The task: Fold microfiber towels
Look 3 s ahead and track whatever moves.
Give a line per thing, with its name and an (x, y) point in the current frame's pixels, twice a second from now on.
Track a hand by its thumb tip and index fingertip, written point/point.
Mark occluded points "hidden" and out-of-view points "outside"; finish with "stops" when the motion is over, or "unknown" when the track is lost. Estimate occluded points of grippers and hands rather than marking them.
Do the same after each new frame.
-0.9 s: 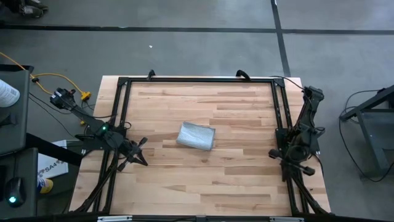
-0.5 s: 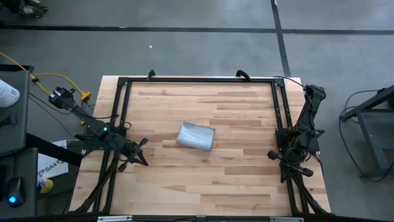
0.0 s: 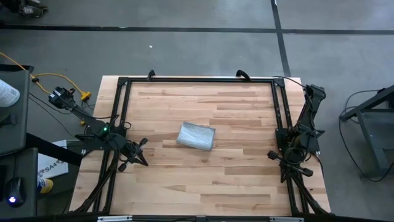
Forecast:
human hand: outside outside outside outside outside (0, 213)/(4, 197) (1, 202)/(7, 186)

